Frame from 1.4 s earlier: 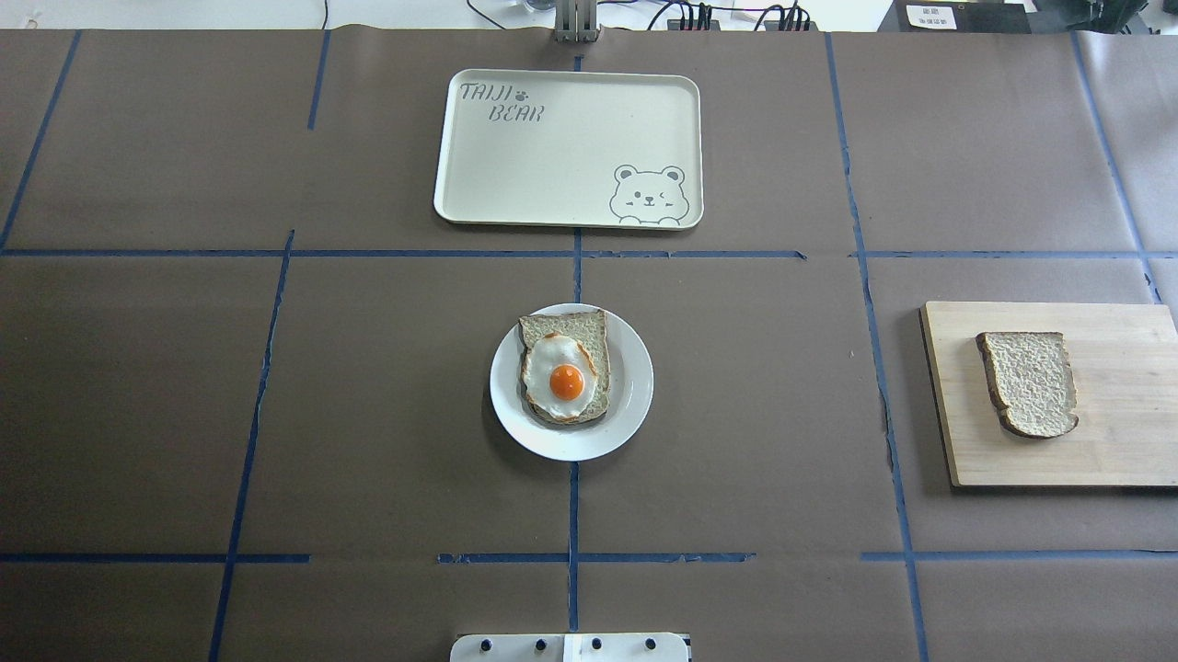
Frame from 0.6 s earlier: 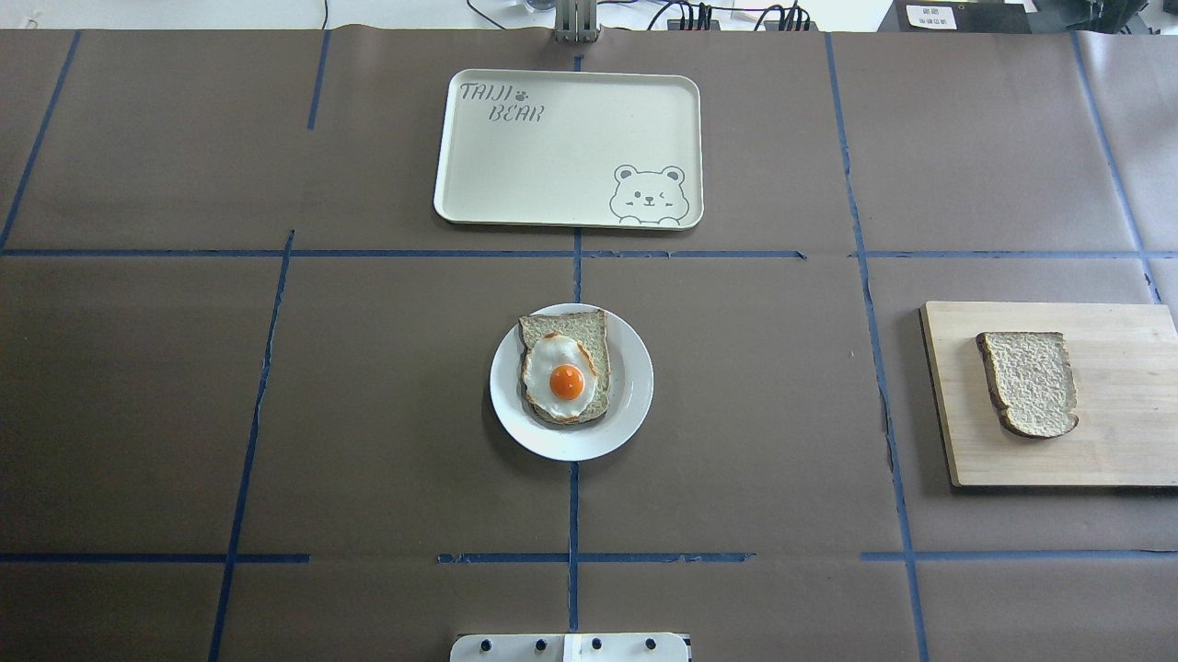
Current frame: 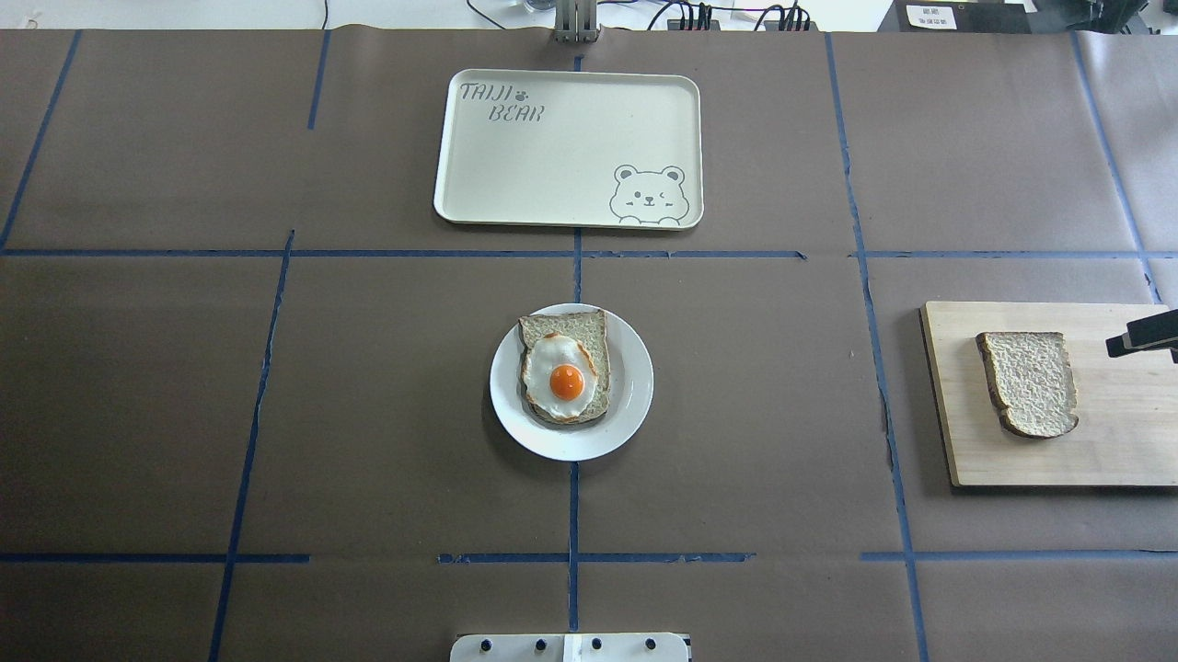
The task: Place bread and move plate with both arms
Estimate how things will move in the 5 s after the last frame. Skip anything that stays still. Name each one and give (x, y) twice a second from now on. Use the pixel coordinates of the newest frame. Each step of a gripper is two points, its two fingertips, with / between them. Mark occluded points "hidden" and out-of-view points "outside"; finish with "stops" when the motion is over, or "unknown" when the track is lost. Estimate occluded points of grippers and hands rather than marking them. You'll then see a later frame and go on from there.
plain bread slice: (1029, 383) (1029, 383) (1029, 383) (1029, 383) (1029, 383) (1028, 384) (1018, 383) (993, 381) (925, 349) (783, 312) (627, 326)
robot's right gripper: (1111, 349)/(1171, 354) (1058, 378)/(1111, 383) (1054, 399)/(1101, 402) (1046, 405)/(1088, 409) (1047, 404)/(1083, 407) (1059, 404)/(1072, 405) (1061, 402)/(1065, 403) (1041, 394)/(1044, 394) (992, 367)/(993, 367) (831, 319)/(832, 320) (669, 339)/(670, 340)

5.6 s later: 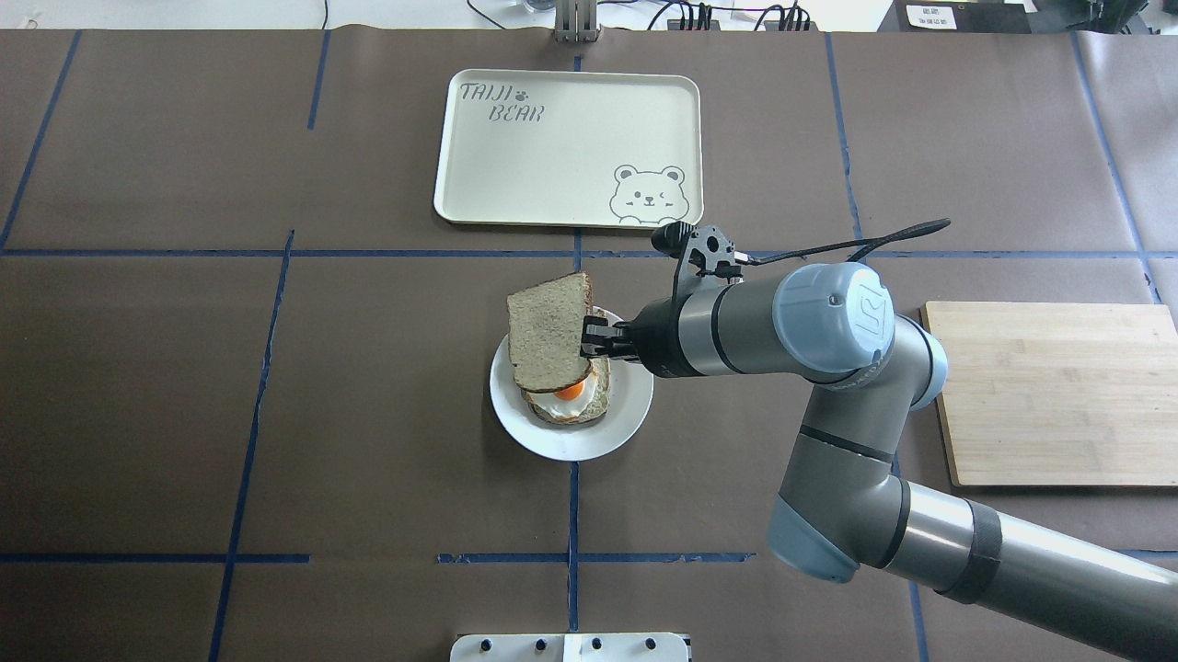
plain bread slice: (550, 333) (554, 346) (560, 355) stops
robot's left gripper: outside outside outside outside outside outside outside outside outside/(30, 254) (179, 325)/(231, 320) (343, 368)/(393, 355)
robot's right gripper: (587, 348)/(589, 349) (591, 365)/(592, 366) (599, 373)/(601, 373) (589, 372)/(616, 378) (620, 335)/(680, 350) (758, 271)/(823, 275) (997, 235)/(1058, 220) outside outside stops

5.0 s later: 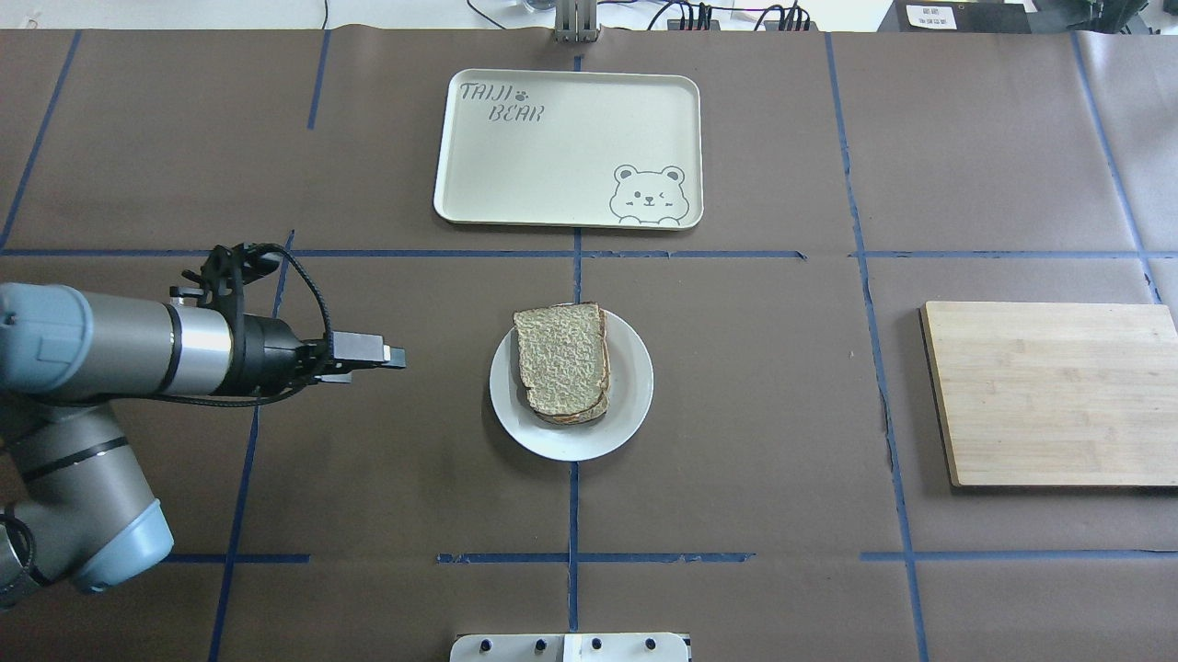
plain bread slice: (561, 359) (561, 359) (561, 359) (563, 358) (567, 358) (571, 357) (578, 355) (586, 353) (589, 337) (577, 267) (571, 166)
white round plate: (571, 383) (571, 383) (571, 383) (573, 382) (577, 381) (580, 379) (586, 377) (591, 375) (593, 363) (583, 295) (582, 194)
bread slice with fried egg: (565, 368) (565, 368) (565, 368) (567, 367) (570, 367) (573, 366) (579, 364) (587, 362) (589, 348) (579, 282) (574, 185)
robot's left gripper: (349, 370)/(398, 356) (439, 388)/(482, 367) (483, 395)/(518, 374) (498, 399)/(526, 383) (505, 397)/(525, 385) (513, 394)/(529, 385) (522, 392)/(535, 384) (532, 388)/(536, 385) (535, 368)/(537, 366) (525, 307)/(526, 305) (529, 213)/(530, 210)

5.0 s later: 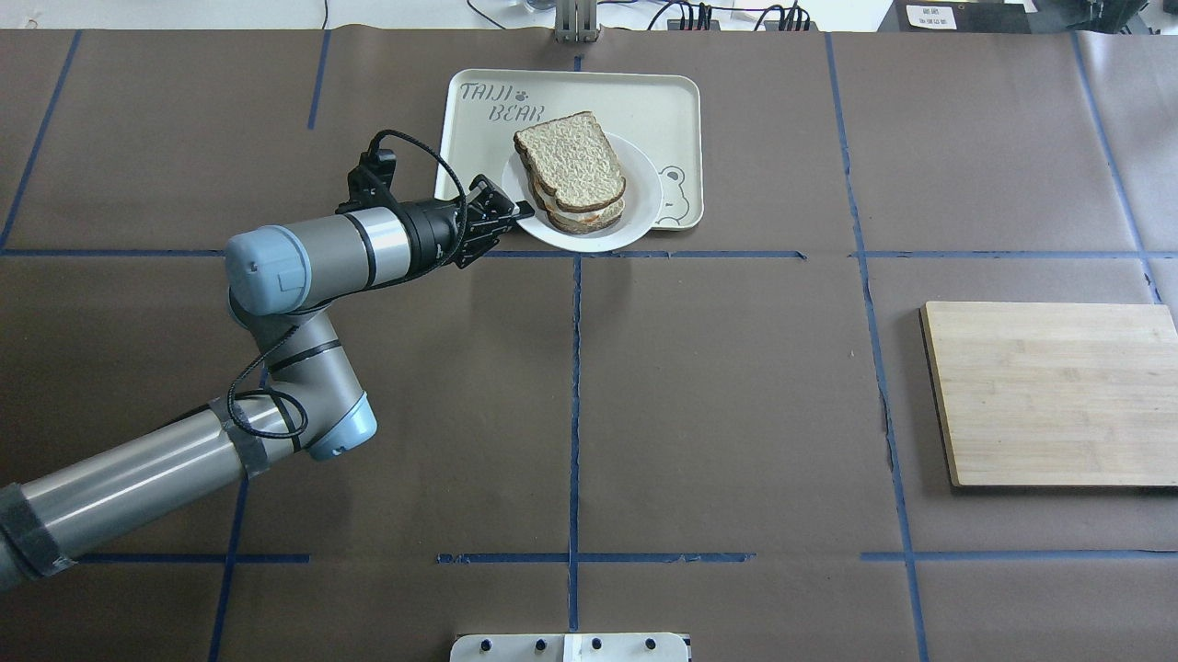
plain bread slice: (571, 162) (565, 148) (559, 134) (554, 123) stops
white round plate: (582, 189) (576, 175) (571, 160) (567, 149) stops
bread slice with fried egg: (574, 180) (569, 165) (564, 150) (560, 138) stops
robot's left gripper: (530, 211)/(531, 208) (537, 172)/(539, 169) (517, 164)/(523, 154) (431, 177)/(465, 129) (300, 198)/(356, 175) (73, 266)/(144, 287) outside outside outside outside outside

